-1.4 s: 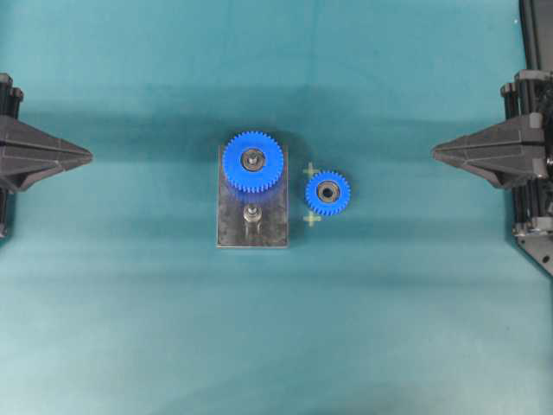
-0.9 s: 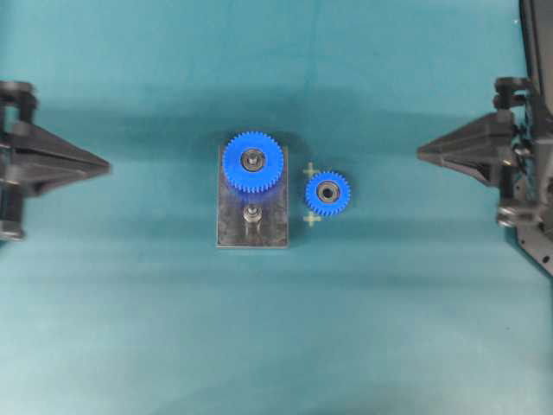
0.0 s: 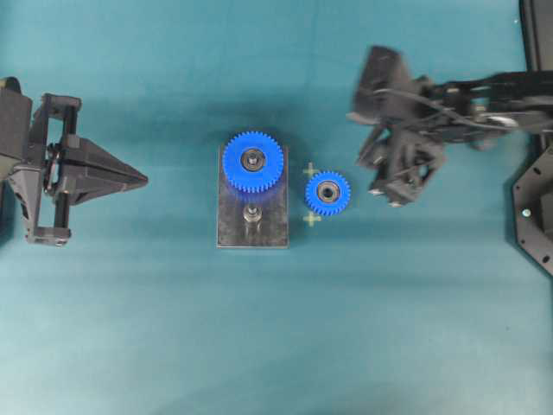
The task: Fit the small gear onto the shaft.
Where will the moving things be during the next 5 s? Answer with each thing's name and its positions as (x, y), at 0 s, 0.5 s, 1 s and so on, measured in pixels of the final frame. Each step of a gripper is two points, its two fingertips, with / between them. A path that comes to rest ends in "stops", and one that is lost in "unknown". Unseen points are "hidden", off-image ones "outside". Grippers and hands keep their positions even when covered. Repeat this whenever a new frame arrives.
small blue gear: (327, 193) (327, 193) (327, 193) (327, 193) (312, 190) (262, 204) (255, 208) stops
robot's left gripper: (145, 179)/(145, 181) (145, 179)/(145, 181) (146, 180)/(145, 182) (146, 180)/(146, 182) (146, 180)/(146, 182) (146, 180)/(146, 182) (145, 180)/(145, 182) (145, 180)/(145, 182) (144, 188)/(144, 190) stops
robot's right gripper: (359, 172)/(366, 152) (333, 192)/(349, 151) (332, 197)/(348, 157) (333, 192)/(343, 168) (322, 185)/(330, 169) (268, 195)/(276, 176) (256, 203)/(263, 185) (255, 203)/(263, 184) (255, 206)/(266, 181) (247, 195)/(251, 182) (245, 193)/(245, 193)

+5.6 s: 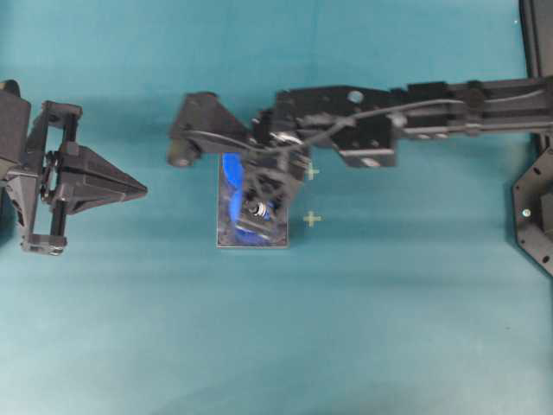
robot's left gripper: (143, 189)/(143, 191) (143, 189)/(142, 191) (142, 189)/(142, 192) (142, 190)/(141, 192) (141, 189)/(140, 191) (140, 190)/(139, 192) (137, 189)/(137, 191) (131, 187)/(130, 189) (128, 185)/(128, 187) stops
robot's right gripper: (273, 195)/(273, 195) (262, 200)/(262, 200) (243, 189)/(243, 189) (273, 179)/(273, 179) (276, 197)/(276, 197) (248, 189)/(248, 189) (283, 214)/(283, 214) (248, 183)/(248, 183) (272, 192)/(272, 192) (308, 219)/(308, 219) (257, 194)/(257, 194)

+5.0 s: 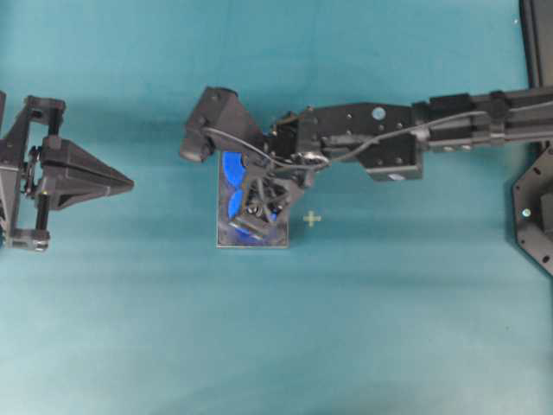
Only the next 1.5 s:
robot's right gripper: (257, 194)/(257, 194) (288, 218)/(288, 218) (294, 206)/(294, 206) (293, 200)/(293, 200)

